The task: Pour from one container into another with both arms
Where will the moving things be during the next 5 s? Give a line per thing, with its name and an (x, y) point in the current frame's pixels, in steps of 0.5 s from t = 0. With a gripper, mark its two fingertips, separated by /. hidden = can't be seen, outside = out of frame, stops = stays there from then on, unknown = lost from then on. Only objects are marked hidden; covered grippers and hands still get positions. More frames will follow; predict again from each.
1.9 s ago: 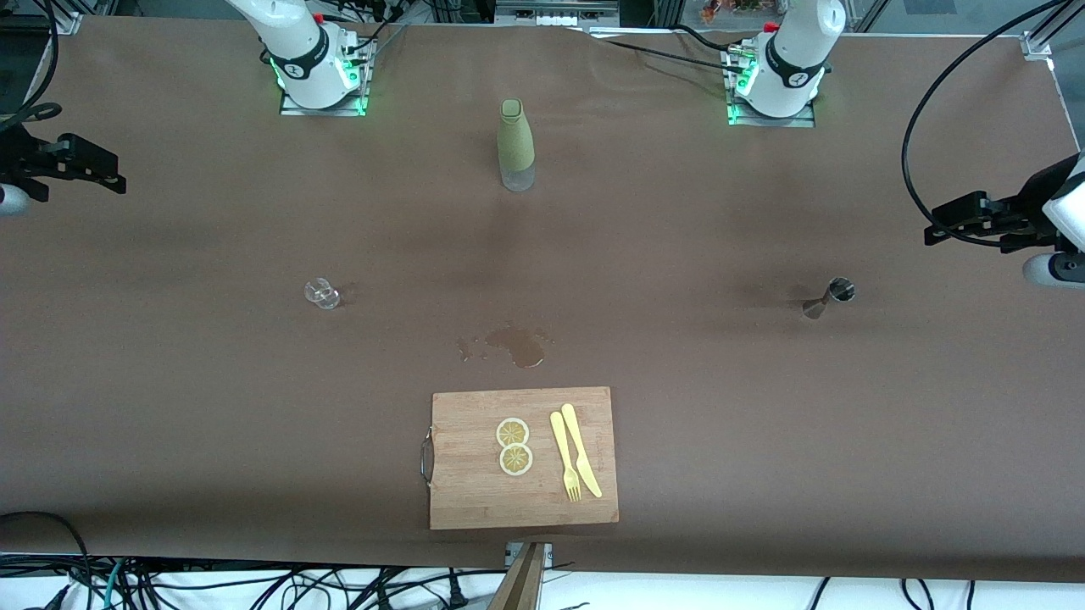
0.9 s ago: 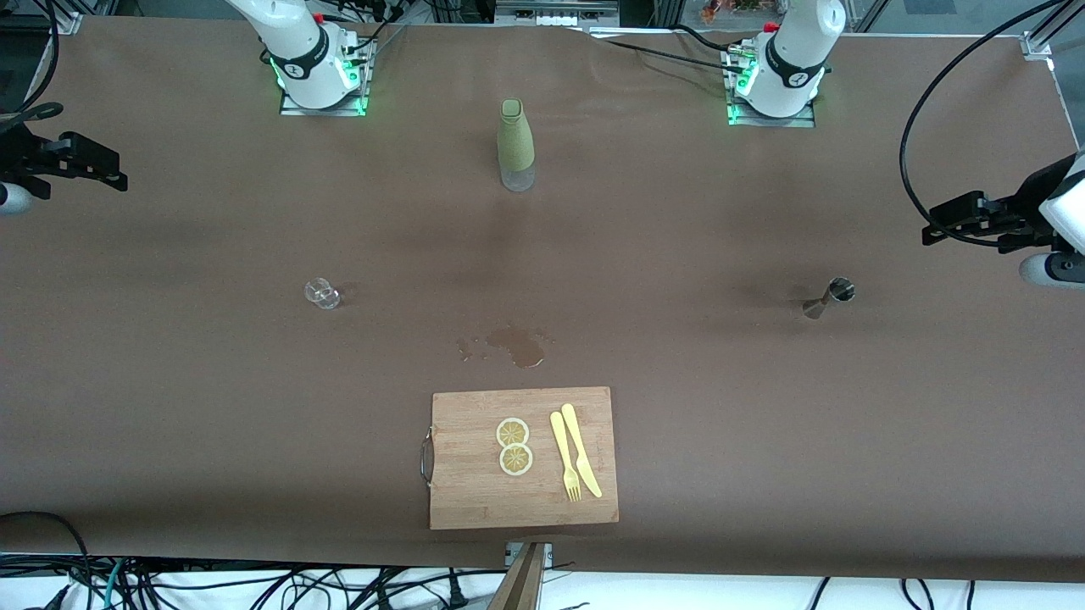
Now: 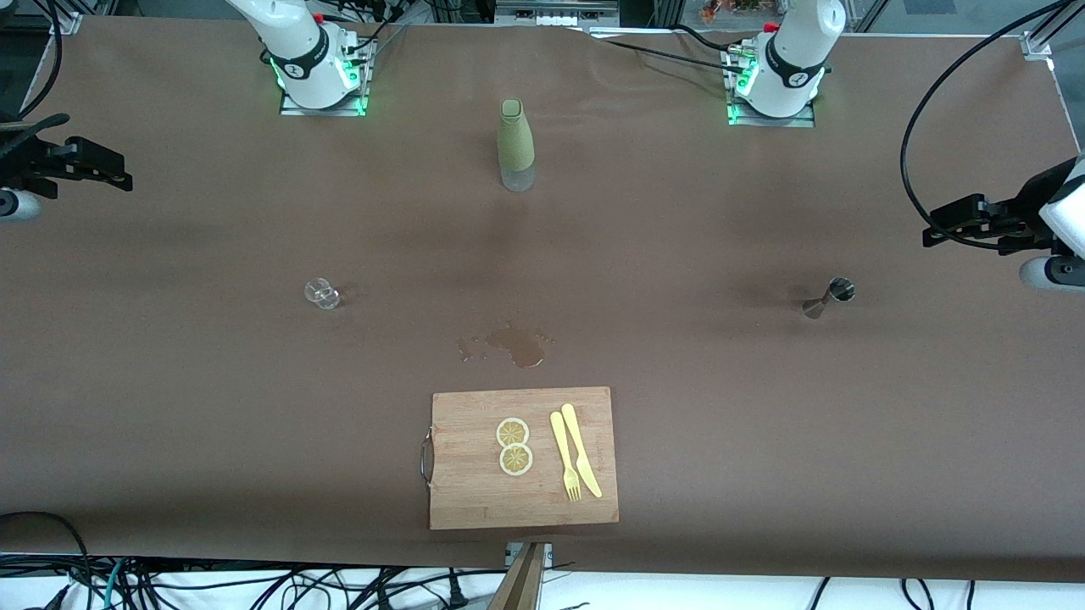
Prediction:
robot's left gripper: (927, 239)/(996, 246) (960, 237)/(1016, 262) (958, 231)/(989, 273) (925, 236)/(929, 286) (887, 252)/(882, 301) (874, 268)/(875, 315) (845, 279)/(850, 323) (824, 285)/(829, 327) (816, 285)/(821, 327) stops
robot's right gripper: (56, 191)/(126, 185) (57, 191)/(124, 183) (89, 204)/(140, 178) (127, 242)/(148, 199) (183, 286)/(187, 239) (238, 307)/(235, 261) (253, 310)/(249, 264) (247, 311)/(243, 265) (247, 314)/(243, 267) (243, 322)/(240, 276) (263, 321)/(260, 276)

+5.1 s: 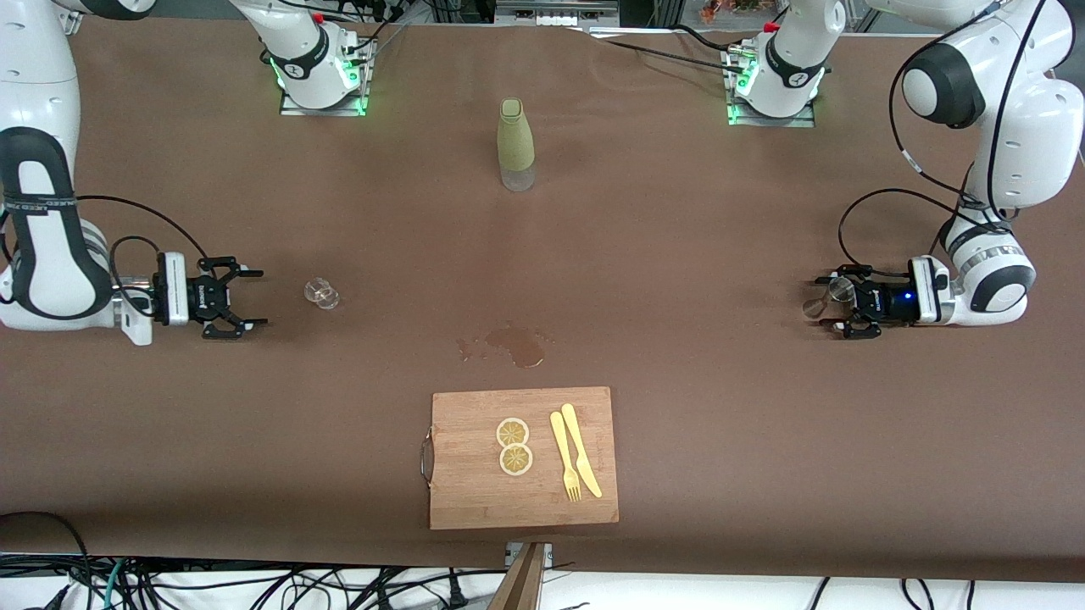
small clear glass cup: (322, 295) (322, 295) (322, 295) (322, 295) (322, 295) (322, 295) (322, 293) (320, 292) (345, 293) (372, 290) (399, 287)
steel jigger: (827, 298) (827, 298) (827, 298) (827, 298) (823, 298) (782, 315) (712, 334) (637, 345) (586, 335) (550, 326) (515, 316)
robot's left gripper: (816, 283)/(820, 321) (818, 287)/(822, 317) (818, 291)/(821, 311) (818, 296)/(819, 306) (815, 297)/(816, 306) (791, 306)/(792, 316) (703, 333)/(704, 344) (627, 342)/(628, 352) (577, 331)/(578, 341) (535, 320)/(535, 331) (511, 312)/(511, 322)
robot's right gripper: (267, 319)/(263, 275) (289, 310)/(286, 268) (299, 315)/(302, 273) (306, 318)/(310, 277) (316, 316)/(319, 275) (323, 315)/(325, 274) (341, 304)/(342, 282) (347, 294)/(347, 289) (378, 292)/(377, 286) (423, 287)/(421, 280) (432, 280)/(431, 274)

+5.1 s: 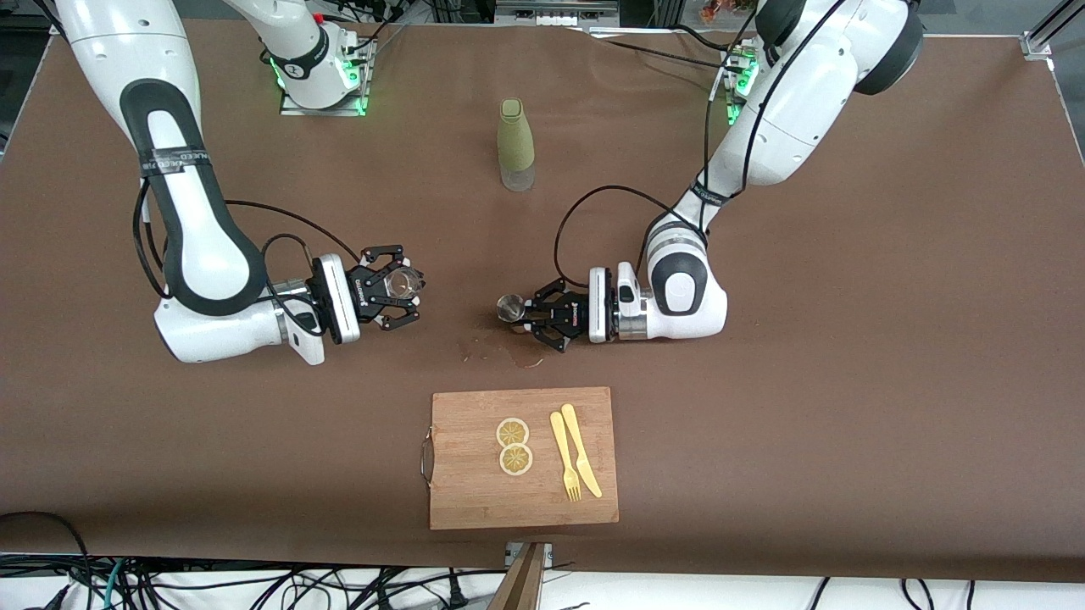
small clear glass cup: (402, 286) (420, 286) (438, 285) (457, 285) (465, 288) (471, 294) (472, 297) (470, 299) (456, 299) (403, 294) (315, 289)
steel jigger: (510, 315) (502, 316) (495, 318) (490, 319) (490, 319) (490, 319) (490, 319) (490, 319) (495, 325) (518, 341) (571, 344)
robot's left gripper: (510, 312)/(510, 323) (498, 313)/(498, 324) (491, 315)/(491, 325) (490, 315)/(491, 326) (490, 316)/(490, 326) (489, 316)/(489, 326) (489, 316)/(489, 326) (489, 316)/(489, 327) (496, 325)/(497, 335) (509, 337)/(510, 348) (561, 343)/(562, 353)
robot's right gripper: (432, 280)/(430, 273) (436, 277)/(435, 270) (458, 276)/(457, 269) (470, 282)/(471, 275) (475, 288)/(476, 281) (481, 293)/(482, 286) (481, 294)/(483, 288) (485, 296)/(486, 289) (479, 301)/(479, 294) (429, 291)/(427, 284) (340, 280)/(337, 274)

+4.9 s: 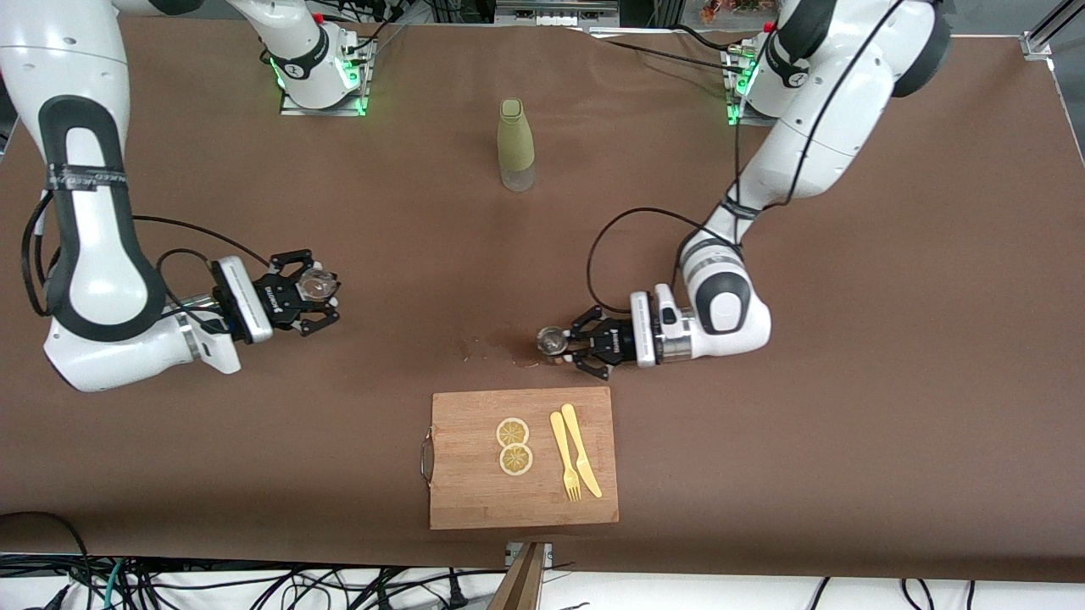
steel jigger: (551, 346) (656, 339) (757, 330) (812, 313) (821, 304) stops
robot's left gripper: (548, 344)/(549, 355) (641, 336)/(640, 346) (754, 331)/(755, 341) (805, 312)/(807, 321) (816, 303)/(818, 312) (807, 300)/(809, 309) (811, 297)/(813, 321) (864, 288)/(859, 333) (897, 284)/(900, 331) (888, 267)/(915, 306) (865, 249)/(909, 282)
robot's right gripper: (349, 281)/(346, 275) (328, 285)/(325, 280) (330, 292)/(327, 287) (334, 289)/(331, 284) (320, 305)/(305, 277) (295, 316)/(280, 280) (258, 317)/(244, 275) (213, 292)/(198, 242) (184, 278)/(179, 218) (141, 264)/(167, 211) (98, 229)/(154, 197)

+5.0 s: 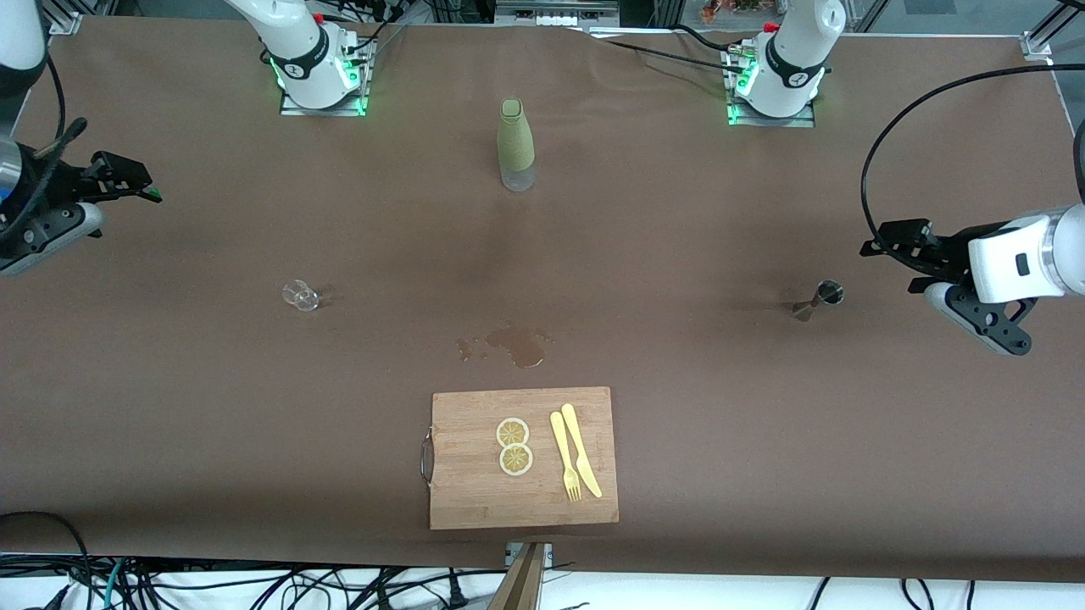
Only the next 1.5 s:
robot's left gripper: (865, 250)/(909, 283) (879, 222)/(937, 255) (900, 242)/(968, 263) (900, 242)/(970, 252)
robot's right gripper: (99, 230)/(154, 198) (91, 191)/(155, 174) (71, 185)/(138, 174) (75, 183)/(142, 180)

